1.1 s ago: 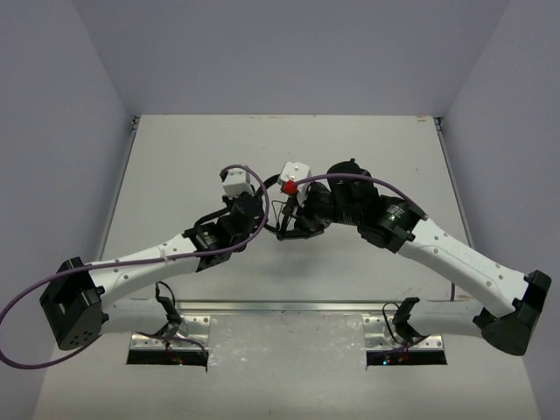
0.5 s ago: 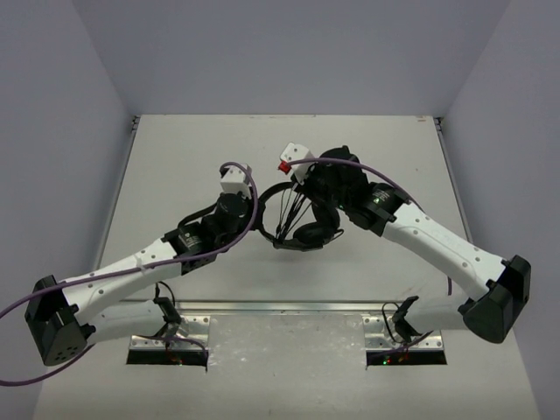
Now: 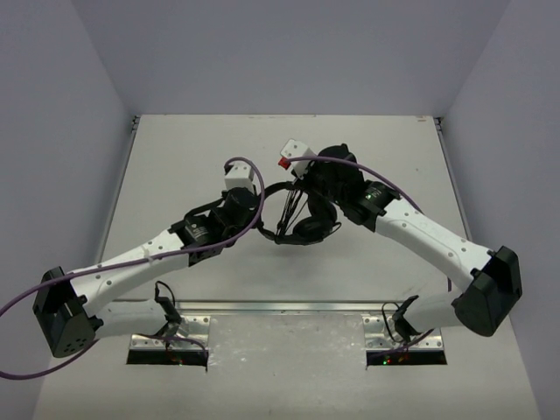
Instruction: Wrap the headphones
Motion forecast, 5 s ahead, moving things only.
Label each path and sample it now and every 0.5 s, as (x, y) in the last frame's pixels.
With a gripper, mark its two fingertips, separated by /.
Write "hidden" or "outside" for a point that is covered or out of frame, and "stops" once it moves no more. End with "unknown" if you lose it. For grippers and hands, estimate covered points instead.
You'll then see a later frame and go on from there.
black headphones with cable: (296, 213) (289, 213) (287, 213) (285, 211) (283, 201) (288, 201) (293, 199) (304, 215) (310, 243) (313, 263) (313, 263)
robot's left gripper: (257, 207)/(260, 207) (250, 200)/(254, 201) (248, 200)/(252, 201) (242, 197)/(246, 197) (249, 188)/(253, 189) (255, 184)/(258, 184) (266, 176)/(269, 177) (292, 187)/(293, 188) (308, 222)/(309, 224) (309, 237)/(310, 239) (310, 235)/(311, 237)
robot's right gripper: (305, 173)/(306, 172) (305, 182)/(305, 181) (304, 180)/(307, 177) (311, 177)/(315, 172) (318, 189)/(336, 178) (333, 187)/(361, 184) (353, 184)/(385, 191) (354, 196)/(383, 199) (348, 217)/(375, 217) (346, 224)/(372, 223) (344, 226)/(369, 224)

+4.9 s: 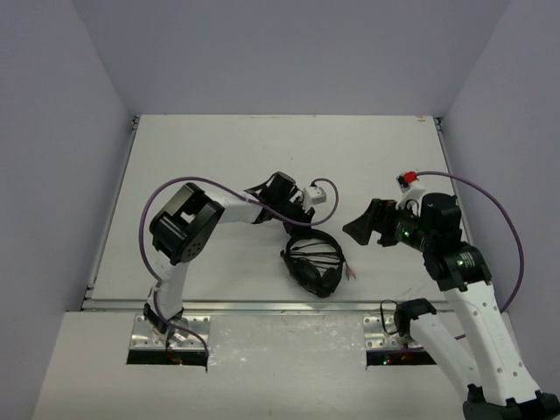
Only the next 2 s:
robot's left gripper: (310, 236)/(311, 238) (307, 224)/(312, 233) (295, 182)/(315, 202) (171, 165)/(206, 150) (128, 210)/(164, 192)
robot's right gripper: (345, 226)/(369, 224) (343, 226)/(367, 224) (344, 225)/(370, 223) (369, 227)/(404, 223) (421, 225)/(465, 225)

